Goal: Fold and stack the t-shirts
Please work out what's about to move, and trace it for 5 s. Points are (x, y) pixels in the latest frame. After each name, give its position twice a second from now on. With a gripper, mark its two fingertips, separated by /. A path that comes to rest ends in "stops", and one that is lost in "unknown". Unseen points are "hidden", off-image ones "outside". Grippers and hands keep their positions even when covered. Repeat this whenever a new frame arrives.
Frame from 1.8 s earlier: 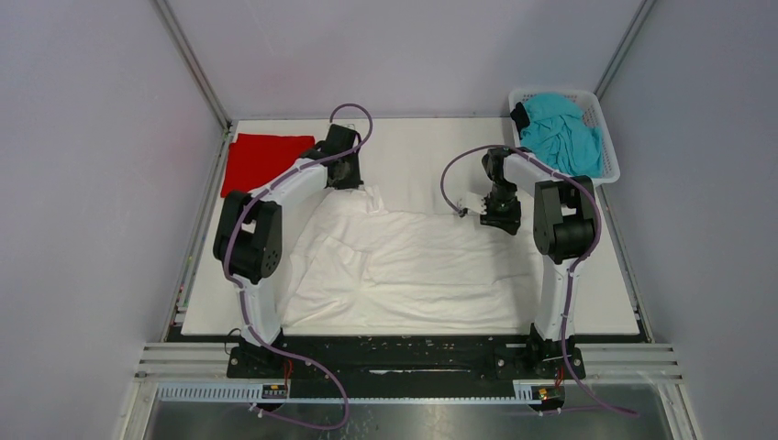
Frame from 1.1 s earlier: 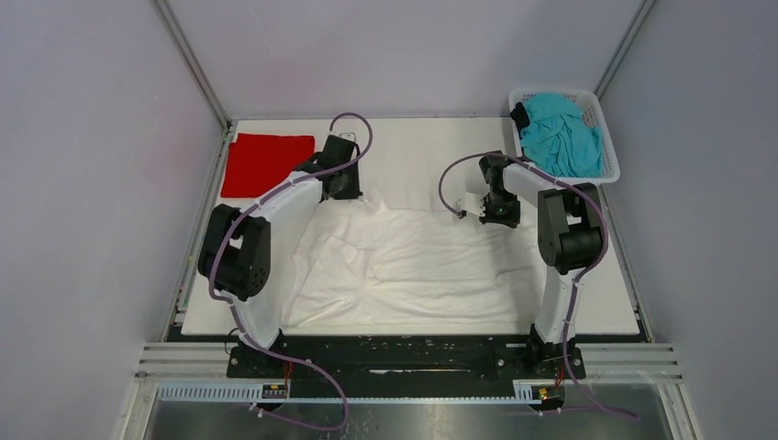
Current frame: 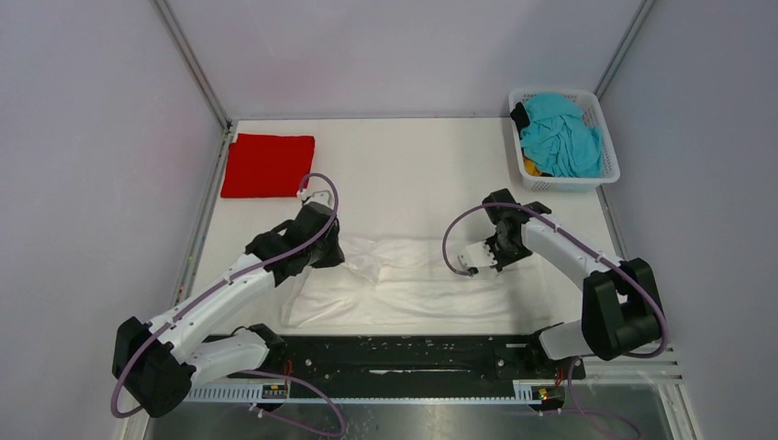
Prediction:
white t-shirt: (413, 286) (413, 288) (413, 289) (414, 286) (426, 267) (449, 249) (411, 235) (400, 231) stops
robot's left gripper: (341, 255)/(342, 255) (330, 294)/(335, 293) (323, 298)/(356, 289) (337, 279)/(368, 267) (352, 233)/(377, 216) (376, 182)/(398, 165) (403, 155)/(418, 137) (404, 154)/(418, 136) (387, 144)/(406, 132) (376, 229)/(401, 220) (366, 283)/(394, 279)
robot's right gripper: (516, 252)/(516, 252) (522, 268)/(517, 262) (535, 259)/(517, 227) (498, 134)/(536, 110) (463, 239)/(494, 245) (452, 261)/(483, 268) (386, 278)/(413, 278) (384, 280)/(409, 278) (418, 265)/(446, 264) (445, 276)/(475, 276) (442, 295)/(470, 296)

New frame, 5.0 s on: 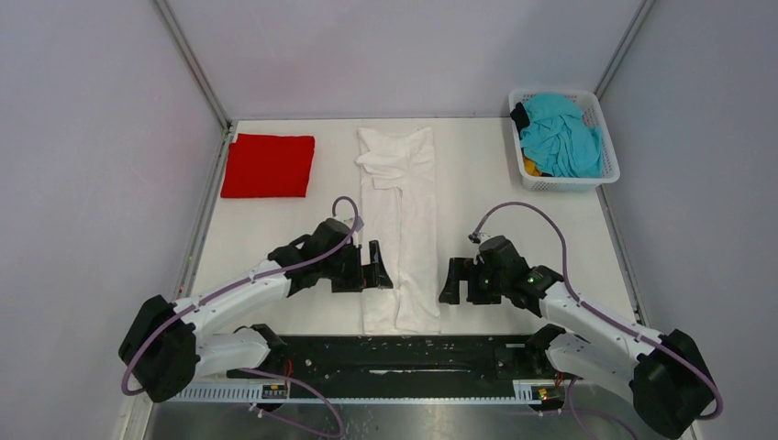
white t-shirt: (400, 231) (400, 231) (400, 232) (399, 236) (400, 235) (398, 212) (397, 201) stops
robot's left gripper: (363, 288)/(392, 284) (357, 323)/(375, 322) (367, 331)/(367, 331) (359, 334)/(360, 334) (370, 322)/(371, 322) (369, 247)/(370, 247) (369, 213)/(370, 212) (366, 205)/(371, 204) (347, 221)/(375, 211) (353, 257)/(370, 249) (366, 261)/(366, 261)
robot's right gripper: (439, 299)/(467, 298) (426, 325)/(447, 324) (428, 326)/(434, 327) (437, 336)/(437, 336) (434, 326)/(434, 326) (424, 256)/(424, 256) (424, 220)/(424, 220) (420, 206)/(433, 210) (424, 211)/(450, 220) (422, 254)/(440, 261) (430, 263)/(430, 263)

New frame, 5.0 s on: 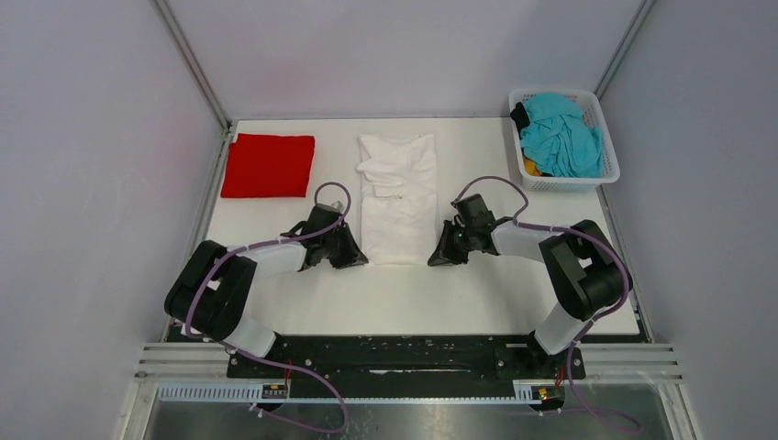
white t-shirt: (397, 199) (398, 219) (398, 245) (400, 242) (399, 224) (403, 215) (408, 208) (412, 202) (415, 202) (412, 201) (377, 191)
robot's left gripper: (366, 261)/(366, 260) (360, 282)/(361, 282) (354, 305)/(355, 305) (352, 276)/(353, 276) (356, 214)/(357, 214) (368, 182)/(368, 182) (378, 164)/(390, 159) (369, 171)/(395, 164) (378, 190)/(394, 188) (389, 195)/(390, 195) (343, 175)/(344, 175)
robot's right gripper: (430, 263)/(430, 263) (429, 287)/(429, 287) (429, 322)/(429, 322) (424, 288)/(424, 288) (433, 230)/(433, 230) (440, 201)/(440, 201) (440, 172)/(458, 186) (446, 173)/(467, 188) (453, 184)/(475, 197) (463, 188)/(487, 199) (466, 189)/(490, 199)

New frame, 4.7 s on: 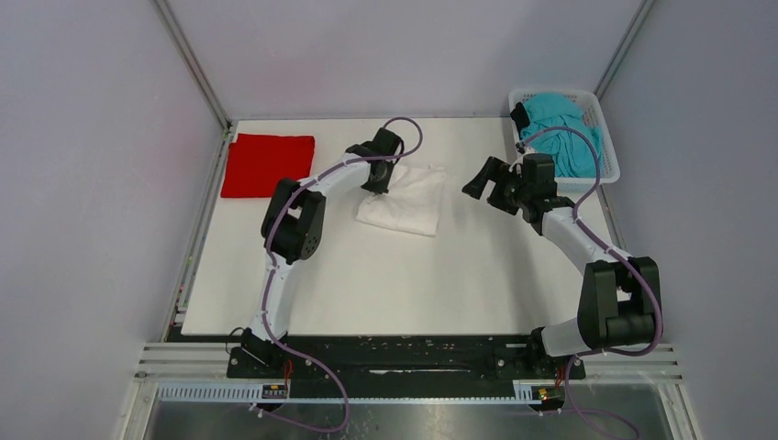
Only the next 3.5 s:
white t-shirt: (404, 199) (358, 185) (312, 170) (299, 162) (291, 153) (285, 155) (278, 157) (272, 157)
robot's left gripper: (374, 190)/(375, 191) (322, 164)/(323, 165) (292, 145)/(293, 146) (288, 131)/(289, 132) (282, 111)/(284, 111) (268, 123)/(270, 124) (242, 134)/(244, 135) (219, 142)/(249, 144)

